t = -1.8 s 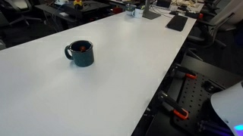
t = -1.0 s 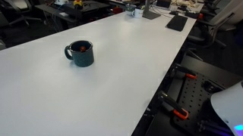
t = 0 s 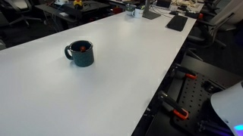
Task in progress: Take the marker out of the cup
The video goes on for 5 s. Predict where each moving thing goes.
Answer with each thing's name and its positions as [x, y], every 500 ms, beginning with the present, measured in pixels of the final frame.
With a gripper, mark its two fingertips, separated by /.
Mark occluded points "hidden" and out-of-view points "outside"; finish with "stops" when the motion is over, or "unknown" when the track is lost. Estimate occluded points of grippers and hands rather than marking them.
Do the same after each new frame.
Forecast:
gripper: outside outside outside [85, 11]/[72, 9] [67, 16]/[49, 17] [67, 19]/[50, 21] [63, 30]/[46, 34] [61, 45]/[42, 52] [64, 45]/[45, 54] [68, 43]/[48, 54] [80, 48]/[62, 58]

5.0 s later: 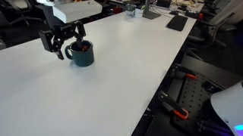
red and white marker: [84, 52] [83, 52] [82, 53] [82, 53] [82, 53] [82, 53] [82, 53] [82, 53] [82, 53] [80, 53] [77, 53]
gripper: [80, 48]/[62, 58] [88, 46]/[72, 55] [92, 38]/[76, 47] [96, 33]/[83, 42] [90, 31]/[78, 41] [79, 35]/[66, 44] [77, 38]/[63, 46] [79, 42]/[65, 50] [81, 43]/[67, 51] [82, 46]/[71, 53] [78, 47]/[72, 51]

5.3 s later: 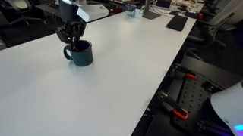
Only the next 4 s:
red and white marker: [76, 52] [71, 52] [69, 48] [68, 42] [79, 37] [116, 39] [122, 46] [123, 55] [126, 62]
dark green mug: [79, 53] [71, 55] [69, 55] stops
gripper: [76, 46]/[71, 49] [73, 45]/[71, 46] [72, 45]/[70, 47] [67, 42]/[65, 44] [83, 30]/[80, 31] [119, 35]/[117, 36] [127, 43]/[126, 44] [122, 46]/[118, 48] [122, 46]/[117, 48]

